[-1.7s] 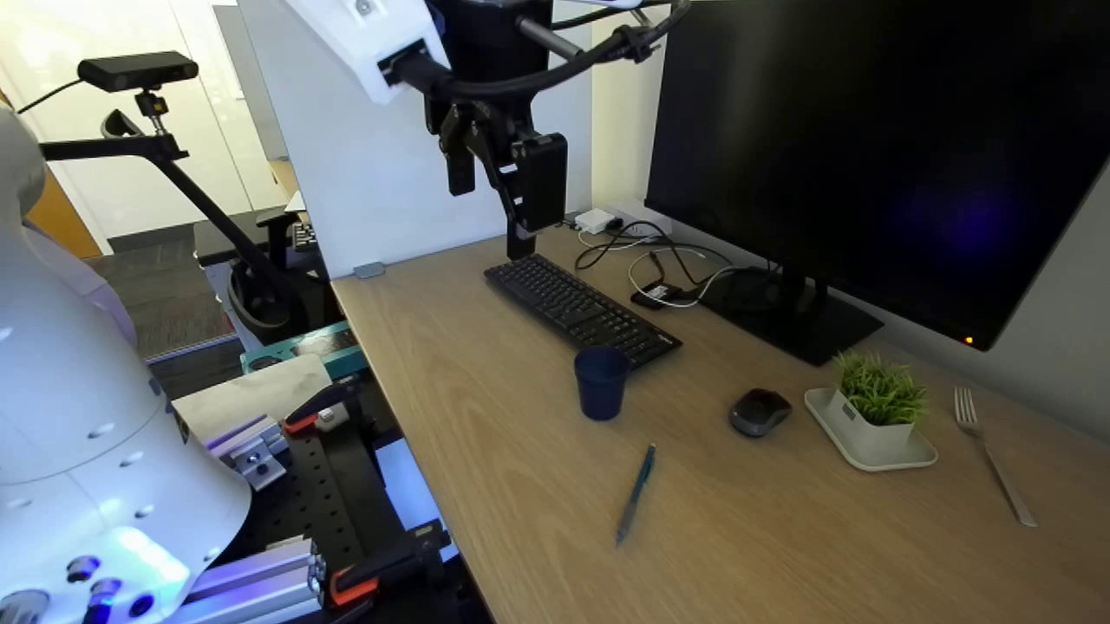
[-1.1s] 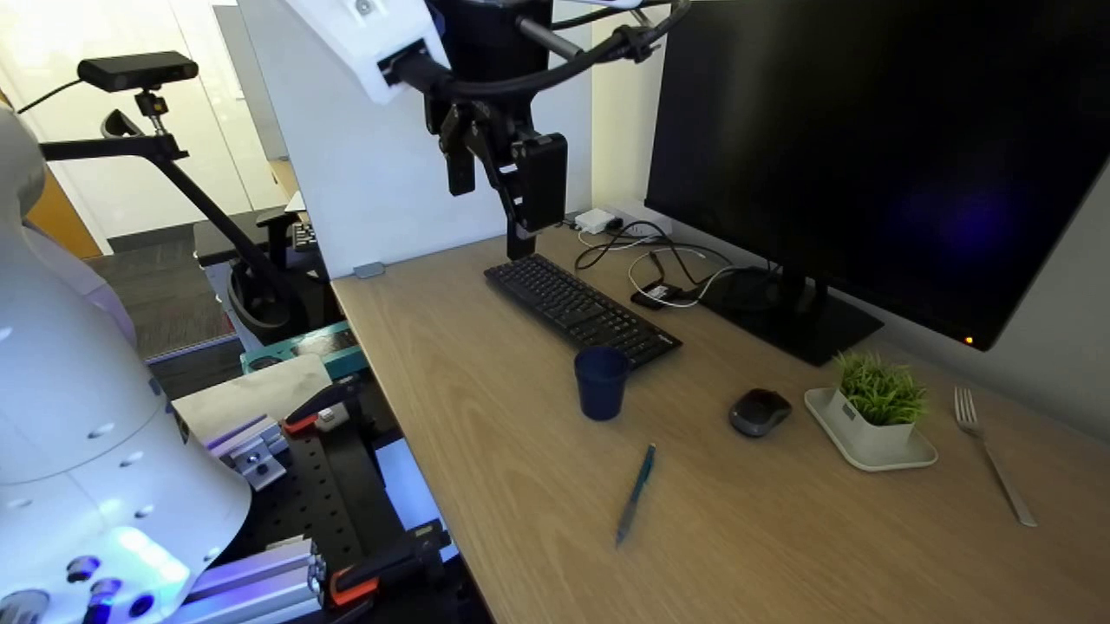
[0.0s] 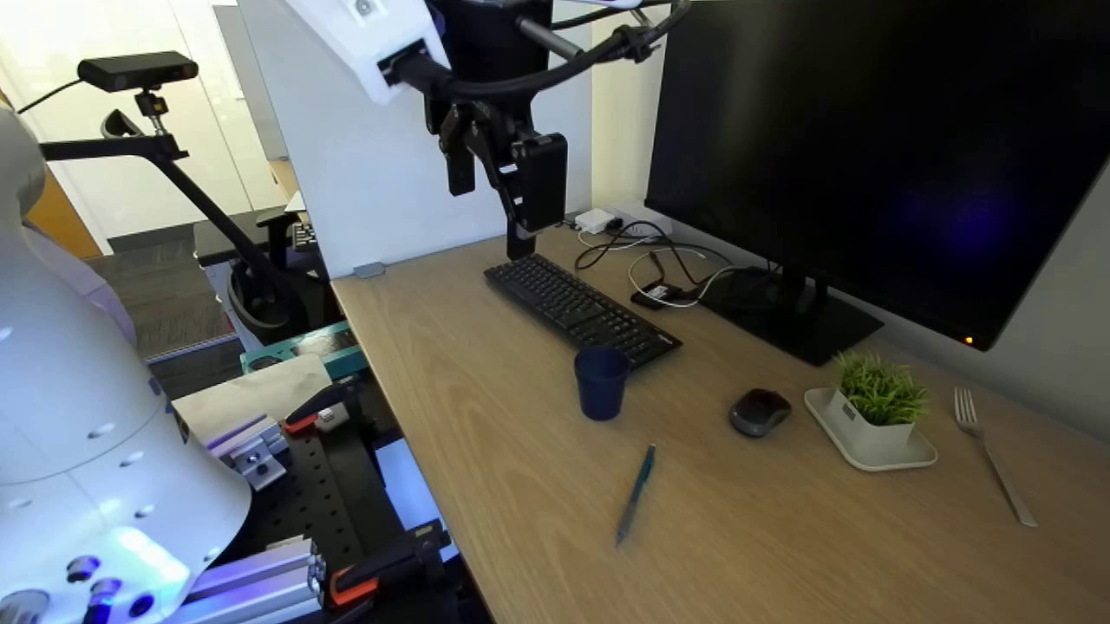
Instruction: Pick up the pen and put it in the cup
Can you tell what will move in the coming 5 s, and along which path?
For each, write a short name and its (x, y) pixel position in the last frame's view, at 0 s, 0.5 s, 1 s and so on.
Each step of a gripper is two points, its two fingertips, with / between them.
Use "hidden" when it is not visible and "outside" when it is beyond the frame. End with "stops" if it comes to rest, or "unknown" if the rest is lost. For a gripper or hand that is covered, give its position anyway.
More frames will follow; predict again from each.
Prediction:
gripper: (522, 253)/(465, 197) (522, 253)/(465, 197) (522, 253)/(465, 197) (522, 253)/(465, 197) (522, 253)/(465, 197) (566, 262)/(501, 212) (632, 335)/(550, 287) (678, 400)/(584, 352) (707, 478)/(613, 434) (716, 496)/(629, 460) (712, 497)/(630, 461)

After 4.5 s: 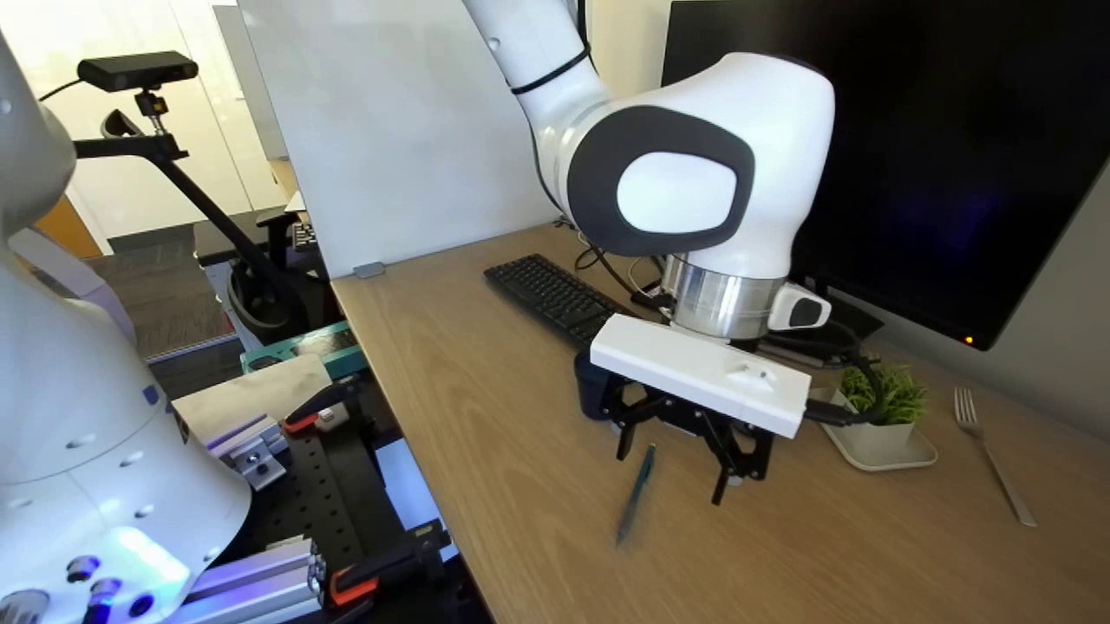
teal pen: (636, 496) (636, 496) (636, 496) (636, 496) (636, 496) (636, 497) (636, 495) (641, 466) (651, 408) (659, 355) (640, 344)
gripper: (715, 496)/(627, 460) (714, 497)/(631, 461) (676, 502)/(603, 465) (662, 520)/(591, 483) (653, 529)/(590, 497) (644, 521)/(619, 509) (637, 517)/(629, 514) (662, 484)/(654, 481) (669, 413)/(660, 410) (665, 358)/(656, 359) (642, 308)/(634, 311)

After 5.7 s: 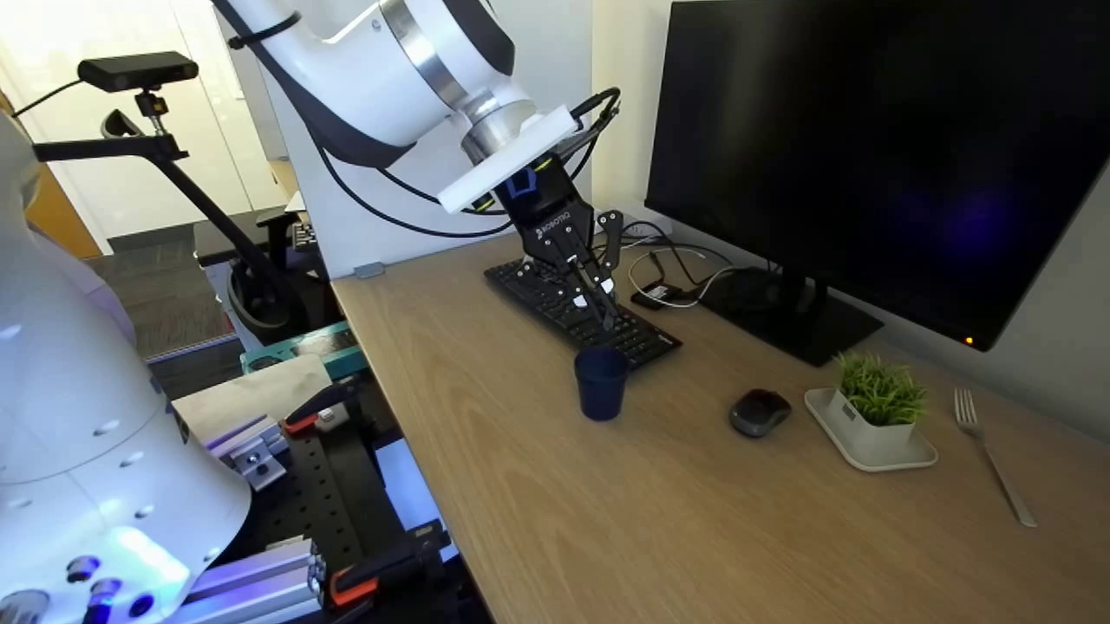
teal pen: (610, 328) (585, 346) (584, 359) (612, 355) (624, 359) (623, 363) (623, 367) (613, 372) (604, 377) (595, 382) (598, 385)
gripper: (612, 314)/(604, 319) (589, 337)/(580, 342) (587, 361)/(578, 365) (622, 349)/(615, 354) (639, 356)/(632, 362) (639, 367)/(632, 373) (642, 364)/(635, 370) (626, 368)/(619, 373) (609, 376)/(602, 380) (610, 367)/(590, 382) (635, 334)/(589, 370)

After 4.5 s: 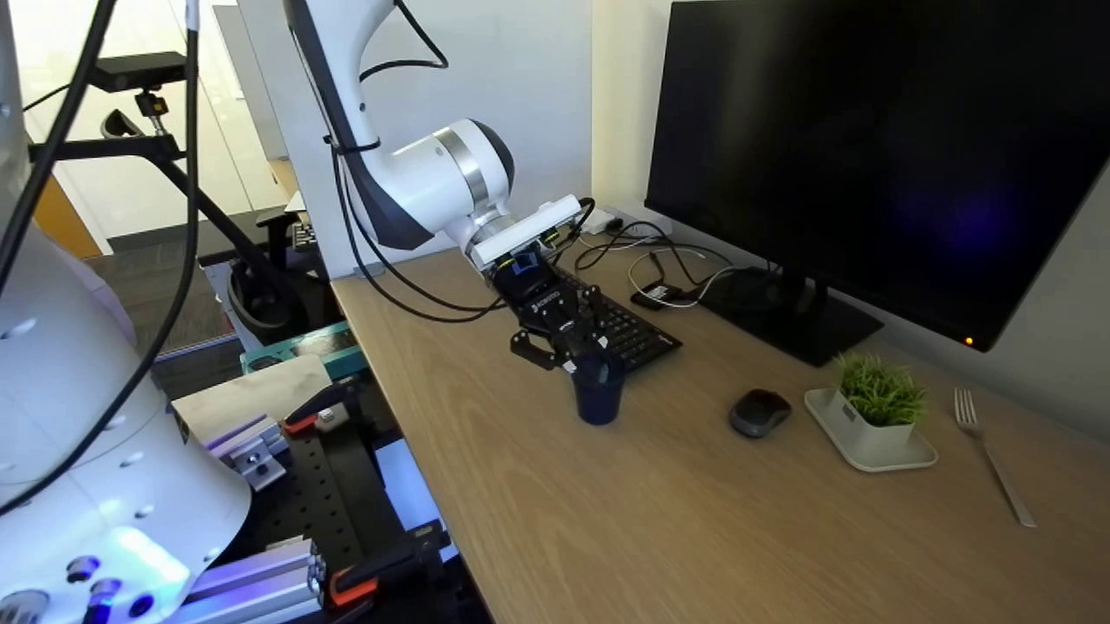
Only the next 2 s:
gripper: (608, 369)/(591, 382) (633, 337)/(588, 372) (662, 281)/(604, 320) (677, 229)/(604, 256) (673, 211)/(595, 218)

